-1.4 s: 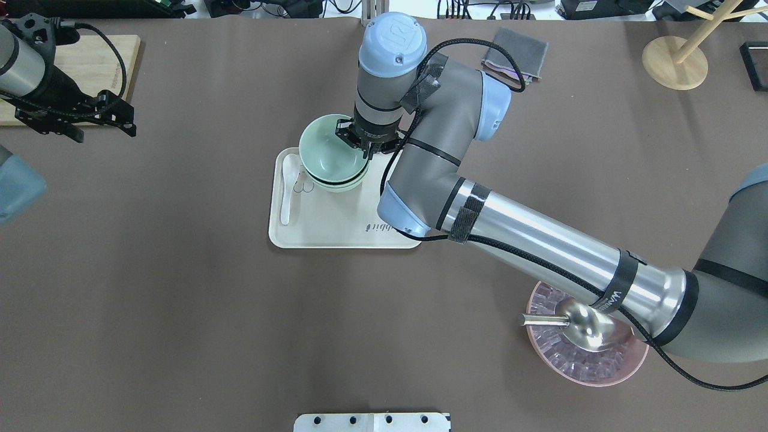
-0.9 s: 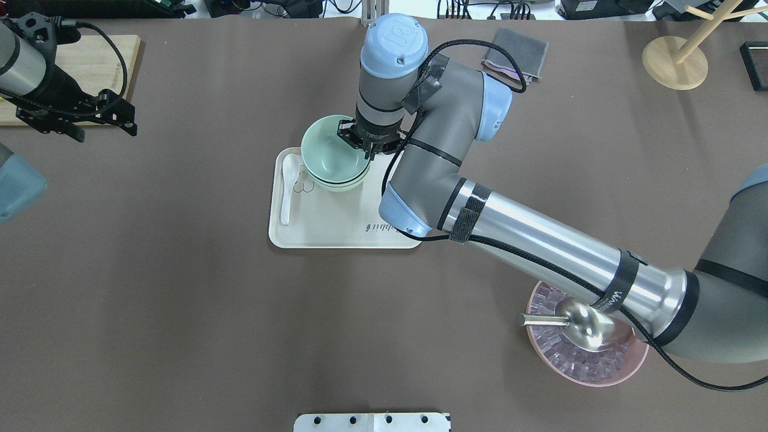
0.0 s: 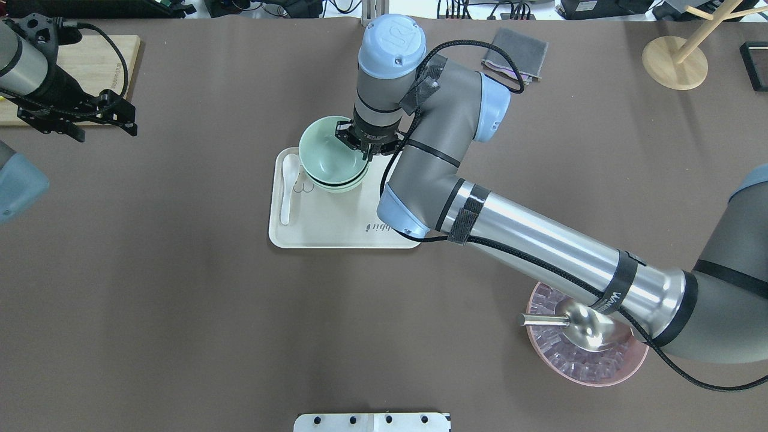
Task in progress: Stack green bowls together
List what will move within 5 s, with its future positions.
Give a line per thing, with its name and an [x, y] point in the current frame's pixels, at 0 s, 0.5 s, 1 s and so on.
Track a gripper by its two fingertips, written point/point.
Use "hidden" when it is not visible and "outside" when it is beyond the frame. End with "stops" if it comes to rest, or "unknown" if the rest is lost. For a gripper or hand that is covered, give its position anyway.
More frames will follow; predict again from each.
robot's left gripper: [84, 137]/[133, 132] [85, 136]/[134, 131] [85, 136]/[134, 131] [85, 136]/[134, 131] [85, 136]/[134, 131] [83, 135]/[132, 130] [62, 130]/[111, 126] outside/[52, 109] outside outside outside
robot's right gripper: [368, 157]/[370, 158] [368, 159]/[370, 159] [368, 160]/[370, 161] [368, 162]/[370, 162] [357, 160]/[383, 164] [355, 154]/[398, 160] [416, 161]/[462, 164] [525, 152]/[571, 150] [649, 145]/[695, 137] outside outside

